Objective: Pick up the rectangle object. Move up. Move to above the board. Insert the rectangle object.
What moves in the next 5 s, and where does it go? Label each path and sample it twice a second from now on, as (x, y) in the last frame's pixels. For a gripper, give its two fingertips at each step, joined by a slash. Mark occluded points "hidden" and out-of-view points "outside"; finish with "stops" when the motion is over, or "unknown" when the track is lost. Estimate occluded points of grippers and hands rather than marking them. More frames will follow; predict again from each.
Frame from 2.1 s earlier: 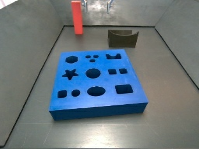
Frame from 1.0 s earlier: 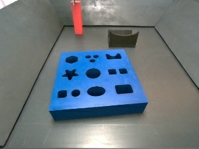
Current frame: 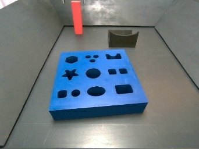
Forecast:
gripper: (84, 4)/(66, 4) (84, 6)/(66, 7) (79, 11)/(71, 11) stops

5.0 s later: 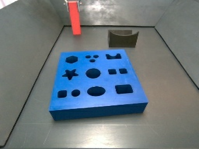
red rectangular block: (75, 18) (73, 13) (72, 7) (71, 3) (72, 1) (78, 1) (86, 1) (99, 2) (105, 6) (119, 22) (120, 35)
gripper: (78, 11)/(71, 12) (76, 5)/(69, 5) outside outside outside outside outside outside outside (135, 1)/(114, 1) (128, 23)/(108, 26)

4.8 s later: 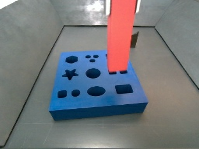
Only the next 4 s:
red rectangular block: (121, 32) (118, 39) (129, 43) (130, 51) (129, 56) (126, 62) (125, 68) (125, 71) (126, 73)
gripper: (133, 13)/(112, 14) (129, 27)/(108, 30) (139, 33)/(119, 37) (135, 43)/(115, 46) (139, 48)/(119, 51) (136, 55)/(118, 59) (134, 62)/(117, 65) (135, 63)/(118, 66) (135, 67)/(119, 70)

